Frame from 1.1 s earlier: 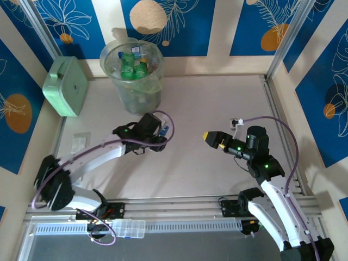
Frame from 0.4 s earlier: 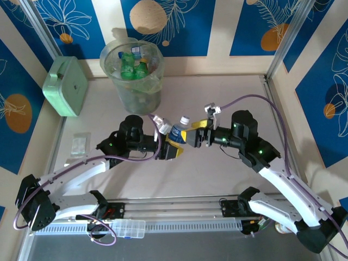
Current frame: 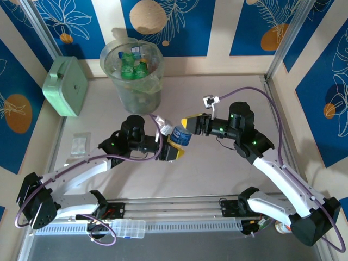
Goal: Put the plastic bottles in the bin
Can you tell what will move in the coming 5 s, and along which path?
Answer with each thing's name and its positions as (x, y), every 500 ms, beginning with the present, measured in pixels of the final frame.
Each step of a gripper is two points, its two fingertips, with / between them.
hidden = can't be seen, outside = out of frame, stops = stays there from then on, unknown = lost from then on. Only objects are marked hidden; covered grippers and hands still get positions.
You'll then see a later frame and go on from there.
clear plastic bottle with blue label: (178, 140) (179, 141) (179, 136) (178, 131) (166, 99) (135, 54) (135, 58) (136, 61) (137, 63) (137, 63) (135, 64)
robot's left gripper: (181, 146)/(184, 152) (180, 143)/(184, 154) (181, 137)/(186, 148) (183, 137)/(187, 144) (162, 90)/(171, 93) (130, 46)/(140, 43) (131, 58)/(140, 54) (122, 57)/(138, 51) (127, 52)/(137, 50) (128, 56)/(141, 53) (121, 52)/(141, 49)
robot's right gripper: (183, 120)/(187, 118) (185, 120)/(187, 119) (185, 124)/(187, 123) (185, 124)/(192, 121) (199, 119)/(211, 116) (199, 124)/(213, 123) (198, 129)/(211, 129) (197, 129)/(210, 129) (195, 129)/(208, 130) (195, 130)/(207, 131) (196, 125)/(209, 125)

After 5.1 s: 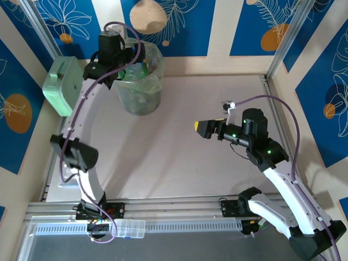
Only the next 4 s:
robot's left gripper: (119, 50)/(140, 48) (115, 84)/(136, 89) (106, 127)/(126, 129) (97, 127)/(117, 127) (101, 123)/(120, 124) (105, 123)/(123, 125) stops
robot's right gripper: (196, 123)/(210, 122) (209, 110)/(230, 105) (217, 126)/(236, 124) (226, 123)/(244, 124) (221, 121)/(238, 121) stops

